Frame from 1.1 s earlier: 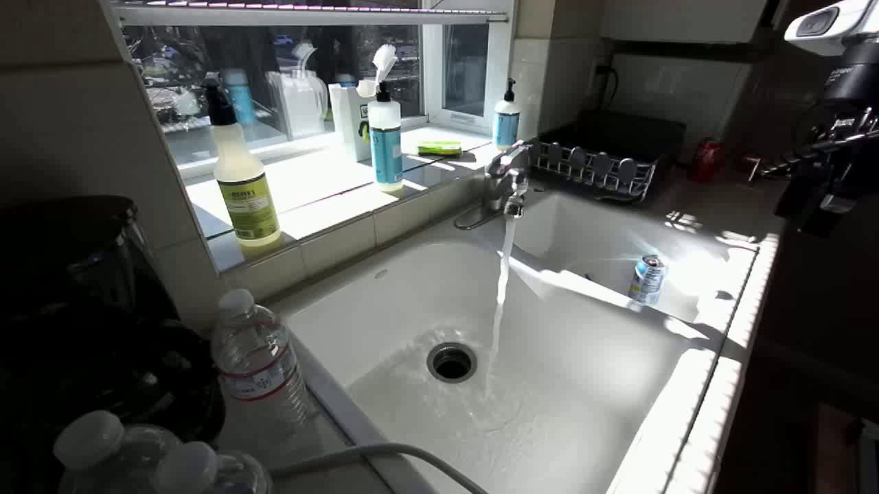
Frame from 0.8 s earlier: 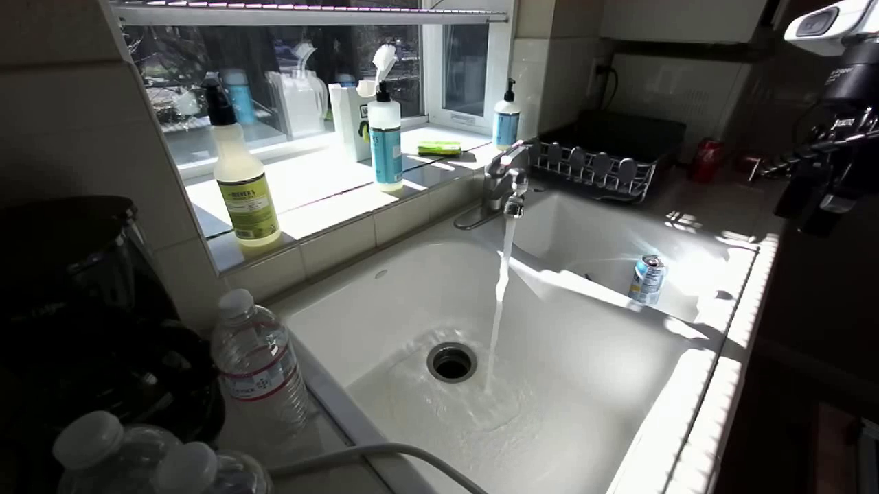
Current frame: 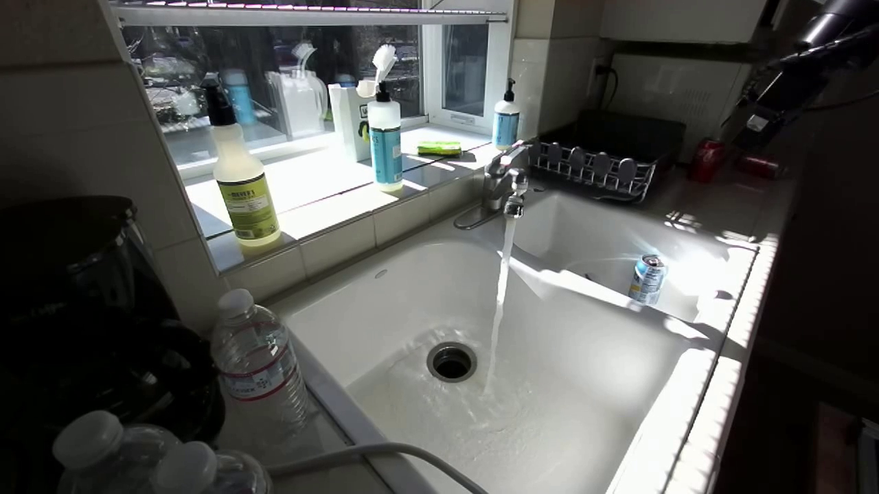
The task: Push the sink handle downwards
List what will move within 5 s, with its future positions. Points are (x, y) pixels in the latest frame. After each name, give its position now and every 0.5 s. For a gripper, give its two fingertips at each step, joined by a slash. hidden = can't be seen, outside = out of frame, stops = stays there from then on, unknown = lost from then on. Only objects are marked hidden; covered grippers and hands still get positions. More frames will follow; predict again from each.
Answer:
black robot gripper: (722, 139)/(744, 151) (658, 119)/(687, 125) (613, 115)/(643, 122) (610, 111)/(642, 116) (588, 90)/(615, 101) (544, 107)/(570, 109) (525, 119)/(539, 118) (518, 129)/(526, 127) (514, 137)/(521, 135) (513, 144)/(520, 142) (519, 151)/(526, 148)

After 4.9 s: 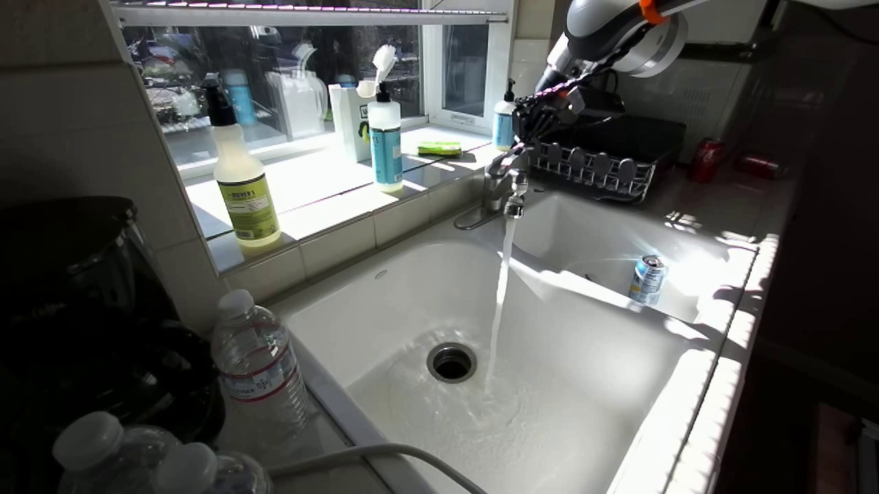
black robot gripper: (518, 150)/(525, 147) (524, 155)/(530, 152) (527, 158)/(534, 155) (527, 159)/(534, 156) (527, 160)/(534, 158) (527, 160)/(534, 159) (526, 156)/(533, 155) (522, 150)/(529, 147) (523, 129)/(531, 127) (532, 111)/(548, 111) (555, 84)/(584, 94)

